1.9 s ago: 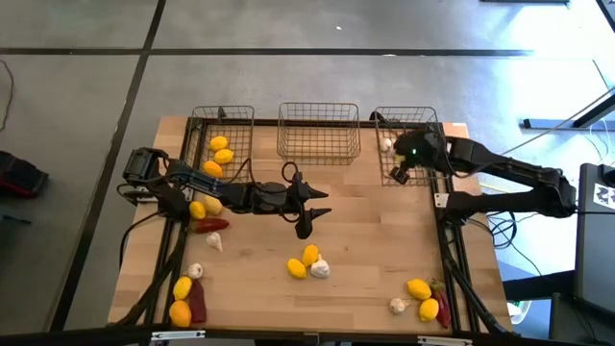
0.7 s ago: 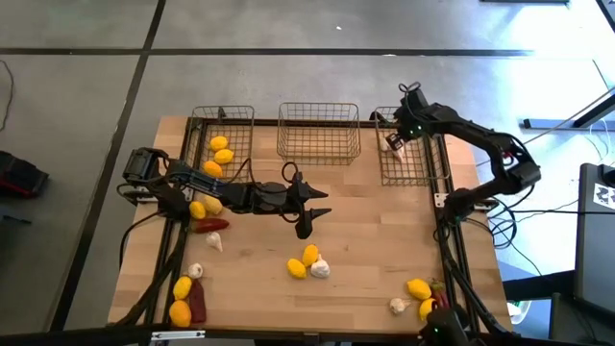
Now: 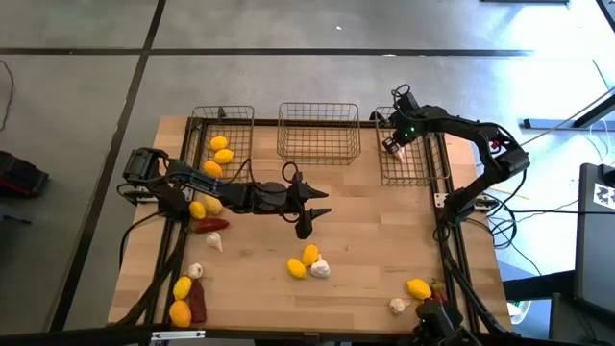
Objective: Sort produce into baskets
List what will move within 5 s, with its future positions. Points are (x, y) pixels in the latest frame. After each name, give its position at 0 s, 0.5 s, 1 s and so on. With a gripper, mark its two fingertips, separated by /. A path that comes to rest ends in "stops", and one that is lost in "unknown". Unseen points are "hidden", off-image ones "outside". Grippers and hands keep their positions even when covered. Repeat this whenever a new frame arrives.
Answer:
yellow lemon: (419, 288) (419, 288) (419, 288) (419, 288) (419, 288) (419, 288) (419, 288) (419, 288) (418, 287) (418, 286) (403, 254)
robot's right gripper: (398, 141)/(399, 140) (398, 136)/(404, 132) (400, 140)/(405, 135) (401, 169)/(405, 163) (399, 204)/(401, 197) (411, 239)/(412, 233) (415, 257)/(418, 250) (413, 287)/(417, 275) (418, 294)/(422, 279) (418, 288)/(419, 277) (407, 261)/(408, 252)

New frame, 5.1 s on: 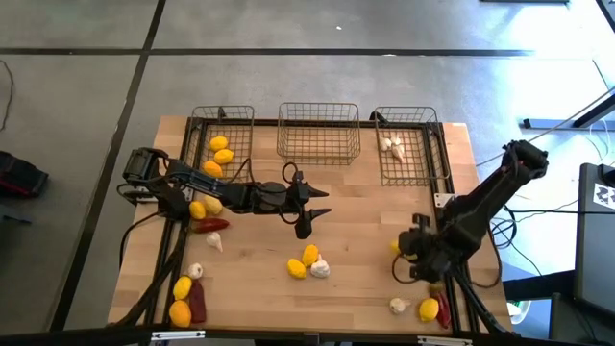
yellow lemon: (400, 248) (373, 208) (359, 193) (349, 184) (345, 180) stops
robot's left gripper: (329, 196)/(331, 210) (330, 195)/(332, 209) (331, 185)/(335, 197) (332, 179)/(335, 190) (340, 176)/(344, 187) (341, 176)/(347, 187) (341, 178)/(346, 189) (342, 178)/(347, 192) (339, 179)/(346, 193) (336, 174)/(343, 188) (340, 173)/(347, 186)
robot's right gripper: (401, 252)/(402, 243) (372, 211)/(375, 201) (356, 188)/(359, 179) (347, 185)/(350, 176) stops

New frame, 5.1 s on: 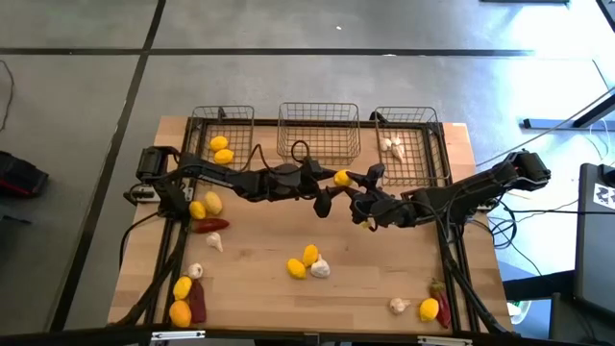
yellow lemon: (342, 179) (342, 179) (315, 166) (287, 153) (266, 147) (245, 142) (236, 140) stops
robot's left gripper: (340, 173)/(346, 185) (340, 174)/(345, 185) (320, 169)/(326, 181) (282, 150)/(291, 161) (236, 137)/(247, 144) (223, 137)/(234, 143) (223, 135)/(235, 139) (222, 141)/(233, 145) (221, 142)/(232, 146) (221, 139)/(235, 144) (243, 134)/(255, 142)
robot's right gripper: (343, 186)/(345, 177) (342, 190)/(347, 175) (360, 221)/(360, 203) stops

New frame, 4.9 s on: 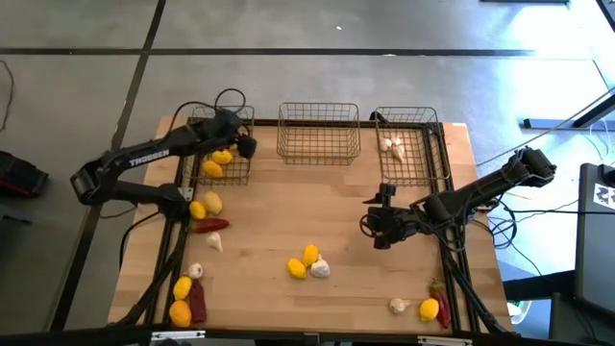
yellow lemon: (297, 268) (297, 268) (297, 268) (296, 268) (296, 268) (290, 254) (262, 189) hidden hidden (233, 131) (233, 131)
robot's left gripper: (234, 131)/(248, 138) (276, 164)/(284, 177) (297, 214)/(297, 231) (303, 254)/(298, 271) (298, 262)/(294, 277) (295, 259)/(293, 270) (266, 183)/(271, 193) (222, 130)/(233, 134) (214, 130)/(226, 134) (212, 132)/(225, 137) (231, 127)/(245, 135)
robot's right gripper: (361, 221)/(363, 203) (360, 225)/(361, 207) (362, 229)/(362, 210) (363, 229)/(363, 210) (363, 227)/(363, 209) (363, 226)/(363, 208) (362, 218)/(363, 200) (361, 201)/(363, 184) stops

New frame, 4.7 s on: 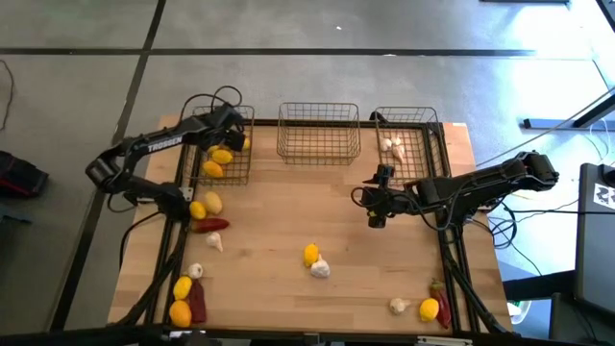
yellow lemon: (310, 255) (310, 255) (310, 255) (310, 255) (310, 254) (306, 251) (303, 252) (302, 252) (303, 247) stops
robot's left gripper: (214, 129)/(228, 135) (252, 134)/(263, 146) (280, 169)/(286, 184) (305, 217)/(304, 235) (314, 244)/(313, 262) (309, 244)/(309, 261) (304, 244)/(306, 261) (297, 247)/(301, 263) (292, 243)/(298, 258) (293, 236)/(298, 253) (302, 233)/(305, 250)

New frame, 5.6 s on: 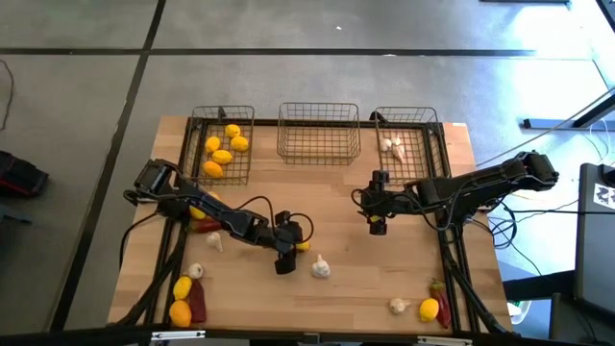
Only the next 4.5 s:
yellow lemon: (300, 244) (290, 222) (265, 176) (243, 140) hidden hidden hidden (226, 143) stops
robot's left gripper: (302, 240)/(303, 251) (294, 219)/(297, 230) (268, 171)/(273, 181) (236, 131)/(246, 136) (221, 134)/(231, 137) (218, 137)/(229, 140) (217, 137)/(230, 142) (230, 131)/(243, 138) (247, 149)/(258, 159) (253, 185)/(263, 199)
robot's right gripper: (358, 211)/(359, 193) (357, 209)/(359, 191) (356, 199)/(360, 182) stops

